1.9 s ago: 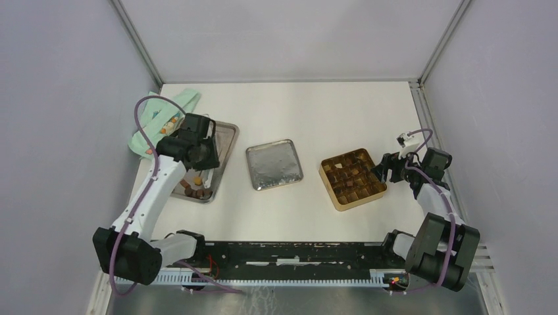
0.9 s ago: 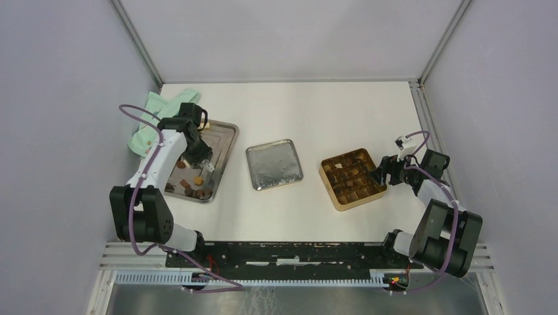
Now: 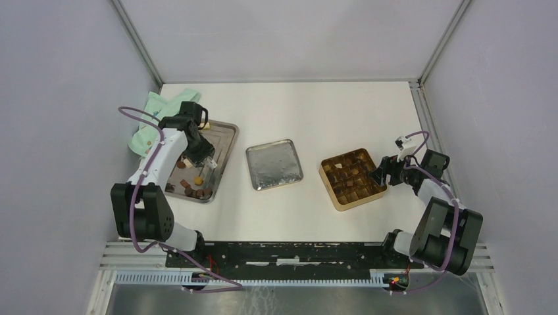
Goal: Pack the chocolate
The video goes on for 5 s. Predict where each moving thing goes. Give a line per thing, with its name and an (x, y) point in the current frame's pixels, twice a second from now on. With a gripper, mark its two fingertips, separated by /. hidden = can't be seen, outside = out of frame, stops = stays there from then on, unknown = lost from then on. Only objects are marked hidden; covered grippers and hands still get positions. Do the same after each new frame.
metal tongs: (206, 148) (207, 149) (205, 150) (209, 150) (246, 157) (305, 182) (331, 188) (332, 183) (332, 184) (332, 185) (326, 181)
robot's left gripper: (203, 165)/(210, 159) (204, 166)/(211, 160) (204, 167)/(210, 162) (200, 164)/(207, 159) (246, 161)/(253, 161) (304, 190)/(308, 195) (326, 193)/(331, 198) (327, 188)/(333, 193) (326, 191)/(332, 196) (328, 190)/(333, 196) (328, 186)/(334, 192)
robot's right gripper: (369, 173)/(383, 169) (370, 173)/(383, 169) (369, 174)/(383, 170) (370, 174)/(383, 169) (370, 175)/(383, 169) (381, 170)/(397, 166) (385, 172)/(401, 170) stops

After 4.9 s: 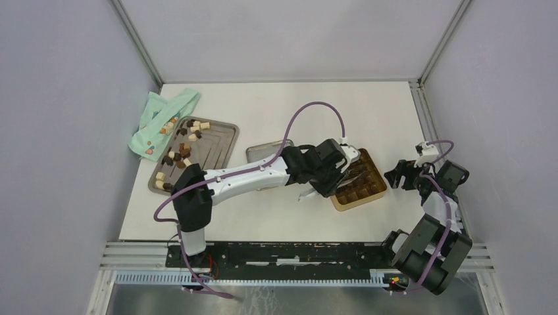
metal tongs: (332, 185) (285, 149) (254, 153) (224, 157) (194, 162) (192, 160) stops
robot's left gripper: (328, 187)/(334, 193) (284, 155)/(292, 158) (214, 159)/(223, 157) (198, 176)/(206, 171) (194, 182)/(203, 177) (194, 180)/(202, 175) (192, 177)/(199, 173) (192, 172)/(198, 168) (191, 173)/(197, 169) (189, 175)/(198, 169) (190, 179)/(199, 173)

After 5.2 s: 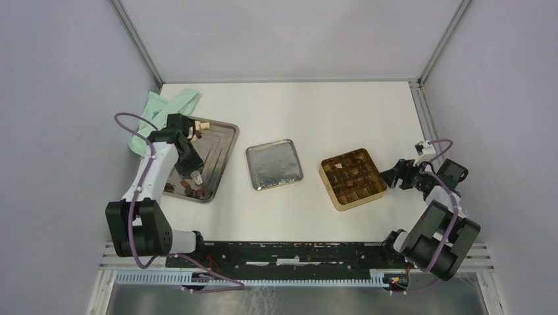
metal tongs: (189, 158) (189, 158) (190, 158) (194, 157) (238, 153) (296, 163) (332, 183) (343, 186) (343, 182) (343, 181) (337, 180)
tan chocolate piece: hidden hidden hidden hidden (268, 125) (325, 142) (367, 170) (375, 176) stops
robot's left gripper: (191, 177)/(199, 172) (192, 177)/(198, 173) (192, 176)/(198, 172) (199, 171)/(206, 167) (241, 159)/(247, 156) (298, 167)/(303, 169) (333, 193)/(338, 196) (339, 191)/(344, 195) (338, 188)/(343, 192) (337, 186)/(343, 191) (335, 183)/(341, 187)
robot's right gripper: (380, 173)/(393, 171) (379, 173)/(393, 171) (379, 173)/(393, 171) (379, 173)/(393, 171) (379, 174)/(393, 171) (387, 171)/(403, 169) (394, 172)/(411, 172) (393, 173)/(410, 174) (392, 174)/(409, 175) (391, 174)/(408, 175) (387, 174)/(402, 173)

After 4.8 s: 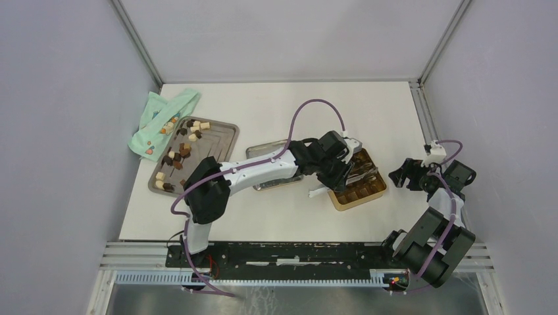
metal tongs: (344, 182) (324, 175) (304, 169) (287, 163) (285, 162) (280, 157) (277, 154) (269, 158) (241, 156) (208, 153) (199, 135)
gold chocolate box: (352, 179) (352, 179) (352, 179) (353, 180) (358, 179) (361, 162) (359, 158) (352, 172) (350, 177) stops
tan chocolate piece: (372, 175) (372, 176) (372, 177) (372, 177) (376, 175) (379, 160) (376, 157) (371, 172) (368, 178) stops
robot's left gripper: (337, 185)/(344, 190) (315, 171)/(321, 175) (288, 167)/(294, 170) (284, 167)/(290, 170) (283, 167)/(289, 169) (277, 159)/(283, 161) (275, 158)/(281, 160) (269, 161)/(276, 163) (235, 165)/(241, 166) (204, 163)/(210, 162) (200, 149)/(206, 148)
robot's right gripper: (390, 173)/(407, 174) (380, 165)/(394, 160) (369, 159)/(380, 152) (368, 161)/(373, 158) (371, 158)/(371, 158) (378, 136)/(378, 136) (377, 135)/(377, 135) (370, 154)/(370, 154) (364, 157)/(374, 155) (368, 163)/(382, 160) (370, 165)/(383, 161)

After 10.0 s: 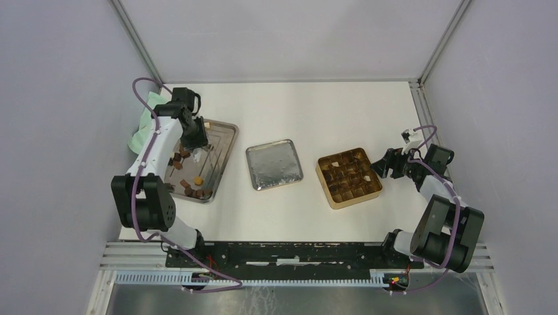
metal tongs: (196, 137) (232, 152) (267, 166) (304, 193) (309, 197) (310, 199) (311, 200) (311, 198) (291, 183) (236, 164) (196, 170)
robot's left gripper: (198, 152)/(206, 150) (216, 160)/(223, 158) (265, 173)/(271, 175) (300, 200)/(306, 204) (304, 202)/(310, 207) (305, 202)/(311, 207) (305, 204)/(311, 209) (305, 203)/(313, 209) (298, 184)/(305, 188) (229, 175)/(238, 175) (196, 186)/(205, 183)

